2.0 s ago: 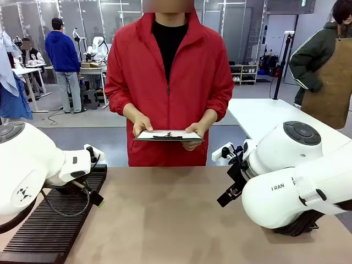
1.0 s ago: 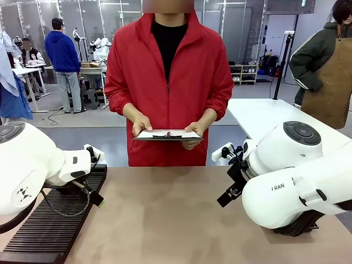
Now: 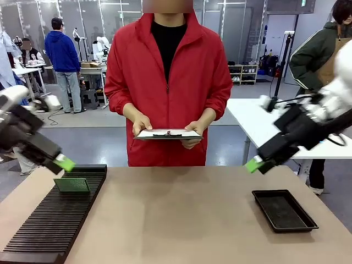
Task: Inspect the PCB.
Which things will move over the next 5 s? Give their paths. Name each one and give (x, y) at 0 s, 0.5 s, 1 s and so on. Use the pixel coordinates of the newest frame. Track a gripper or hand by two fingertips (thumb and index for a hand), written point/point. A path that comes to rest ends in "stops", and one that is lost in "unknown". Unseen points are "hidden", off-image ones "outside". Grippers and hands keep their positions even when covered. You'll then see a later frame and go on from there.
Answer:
robot's left gripper: (69, 168)/(60, 171) outside outside outside outside (10, 171)/outside (25, 180)/(21, 155) (26, 183)/(26, 158) (28, 184)/(38, 162) (46, 186)/(54, 166) (52, 189)/(60, 170)
robot's right gripper: (262, 173)/(251, 169) (324, 191)/(329, 172) outside stops

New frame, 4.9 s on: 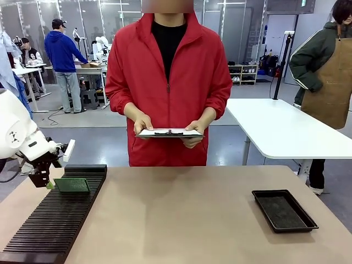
green circuit board: (72, 185) (72, 185) (72, 185) (72, 185) (70, 178) (66, 177) (65, 177) (80, 166) (102, 157) (109, 154) (109, 153)
hand on the left: (152, 130)/(147, 139) (152, 130)/(147, 139) (152, 130)/(148, 139) (154, 131)/(150, 139) (154, 130)/(150, 139) (154, 131)/(149, 139) (153, 131)/(149, 139) (153, 132)/(148, 140) (152, 132)/(149, 141) (152, 131)/(149, 140) (143, 133)/(142, 141)
robot's left gripper: (51, 188)/(60, 168) (56, 192)/(62, 177) (58, 191)/(62, 181) (60, 187)/(60, 186) (57, 184)/(57, 183) (51, 189)/(51, 189) (55, 191)/(55, 191) (76, 176)/(76, 176) (102, 165)/(102, 165) (109, 158)/(109, 159) (109, 160)/(109, 160)

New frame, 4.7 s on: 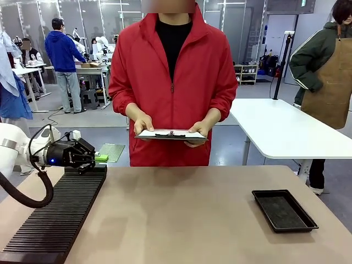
green circuit board: (109, 153) (109, 153) (109, 153) (109, 153) (109, 153) (111, 152) (116, 150) (130, 133) (150, 107) (165, 89) (175, 88)
clipboard with white paper: (171, 135) (174, 134) (177, 133) (180, 133) (182, 131) (184, 131) (183, 134) (182, 134) (181, 133) stops
red pen: (172, 133) (175, 132) (177, 132) (180, 132) (183, 131) (185, 130) (184, 134) (183, 135) (181, 134) stops
hand on the left: (152, 130)/(149, 140) (136, 135)/(137, 142) (120, 139)/(126, 144) (103, 144)/(114, 146) (106, 145)/(107, 148) (109, 145)/(102, 149) (115, 143)/(107, 147) (127, 127)/(122, 132) (143, 103)/(144, 109) (156, 86)/(159, 93) (164, 83)/(166, 90)
hand on the right: (189, 131)/(185, 142) (191, 129)/(188, 141) (193, 127)/(191, 140) (195, 125)/(194, 139) (195, 123)/(196, 136) (196, 122)/(197, 134) (197, 124)/(198, 137) stops
robot's left gripper: (109, 159)/(109, 160) (109, 160)/(109, 160) (109, 160)/(109, 160) (109, 160)/(109, 160) (109, 160)/(109, 160) (109, 160)/(109, 160) (105, 151)/(106, 168) (103, 148)/(105, 169) (101, 145)/(103, 167) (90, 140)/(94, 163) (93, 141)/(96, 164)

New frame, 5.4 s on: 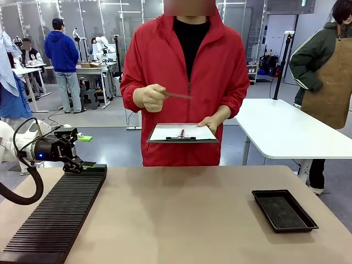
green circuit board: (176, 95) (179, 94) (181, 93) (184, 91) (185, 94) (188, 100) (194, 109) (200, 117) (206, 124) (211, 127) (214, 126)
clipboard with white paper: (182, 133) (182, 133) (182, 134) (183, 134) (184, 135) (186, 136) (188, 135) (189, 134) (190, 134) (193, 133) (198, 132)
red pen: (182, 134) (182, 134) (183, 135) (183, 135) (185, 136) (187, 137) (189, 137) (188, 135) (188, 134) (192, 133) (198, 132)
hand on the left: (166, 89)/(167, 97) (168, 88)/(170, 96) (170, 88)/(174, 95) (172, 87)/(178, 95) (173, 89)/(179, 97) (178, 93)/(182, 100) (186, 99)/(186, 107) (192, 109)/(191, 116) (198, 118)/(195, 126) (203, 122)/(200, 130) (207, 122)/(204, 130)
hand on the right: (198, 125)/(199, 137) (198, 125)/(199, 137) (198, 125)/(199, 138) (199, 125)/(199, 138) (200, 126)/(200, 138) (201, 127)/(202, 139) (202, 127)/(203, 139) (202, 126)/(201, 139) (202, 125)/(199, 139) (205, 125)/(201, 139) (211, 126)/(206, 139)
robot's left gripper: (93, 141)/(96, 164) (93, 141)/(96, 164) (39, 138)/(49, 165) outside outside outside stops
robot's right gripper: outside outside outside outside outside outside outside outside outside outside (349, 180)/outside

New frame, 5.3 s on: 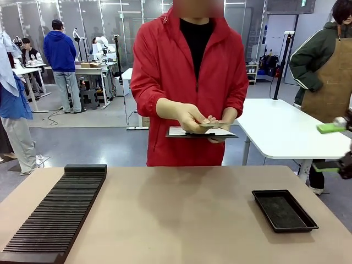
clipboard with white paper: (201, 132) (203, 133) (204, 133) (204, 133) (204, 133) (203, 132) (202, 132) (201, 133) (200, 134) (196, 133) (190, 133)
red pen: (201, 131) (203, 132) (205, 132) (205, 132) (205, 132) (205, 131) (203, 131) (202, 133) (200, 134) (197, 133) (191, 133)
hand on the left: (209, 122)/(207, 130) (211, 123)/(208, 131) (212, 124)/(210, 131) (212, 124)/(209, 131) (211, 123)/(209, 131) (210, 123)/(208, 131) (210, 123)/(207, 131) (209, 124)/(207, 132) (209, 125)/(206, 133) (208, 121)/(210, 135) (189, 109)/(199, 134)
hand on the right: (215, 127)/(209, 140) (217, 127)/(210, 140) (219, 128)/(211, 140) (219, 128)/(211, 140) (218, 127)/(210, 140) (217, 127)/(210, 139) (216, 127)/(208, 139) (216, 127)/(208, 140) (214, 127)/(207, 141) (207, 126)/(204, 140) (200, 125)/(199, 138)
robot's right gripper: (315, 167)/(318, 132) (268, 155)/(266, 118) (236, 154)/(233, 119) (223, 147)/(221, 113) (217, 140)/(216, 119) (214, 129)/(214, 124) (213, 128)/(213, 127) stops

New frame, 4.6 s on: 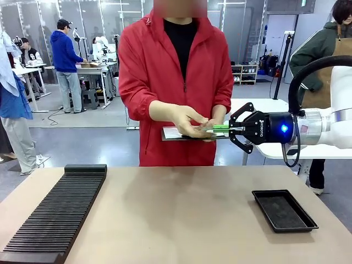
green circuit board: (217, 128) (217, 128) (218, 128) (226, 132) (262, 152) (283, 173) (287, 188) (283, 195) (278, 201) (277, 205) (278, 206)
clipboard with white paper: (195, 133) (189, 133) (188, 133) (187, 133) (181, 127) (181, 123) (183, 122) (185, 122) (188, 123) (185, 127) (177, 129)
red pen: (196, 133) (189, 133) (188, 133) (186, 132) (180, 125) (179, 113) (179, 104) (179, 105) (179, 106) (176, 109) (174, 110)
hand on the left: (207, 120)/(211, 135) (184, 106)/(196, 134) (174, 110)/(182, 129) (168, 115)/(172, 125) (179, 120)/(175, 124) (184, 114)/(180, 119) (184, 108)/(184, 115) (184, 109)/(184, 116) (184, 111)/(184, 117) (181, 114)/(181, 120) (179, 115)/(179, 121)
hand on the right: (206, 125)/(203, 140) (199, 124)/(198, 138) (200, 125)/(199, 139) (200, 125)/(199, 139) (197, 121)/(195, 130) (197, 119)/(195, 126) (199, 117)/(197, 125) (200, 117)/(198, 125) (202, 118)/(199, 126) (199, 120)/(197, 132) (193, 122)/(192, 134)
robot's right gripper: (213, 129)/(213, 128) (213, 129)/(213, 128) (213, 129)/(213, 128) (220, 130)/(220, 129) (261, 155)/(261, 154) (286, 180)/(286, 180) (282, 198)/(282, 198) (280, 205)/(280, 204) (275, 209)/(275, 209) (279, 213)/(271, 205) (287, 209)/(272, 198)

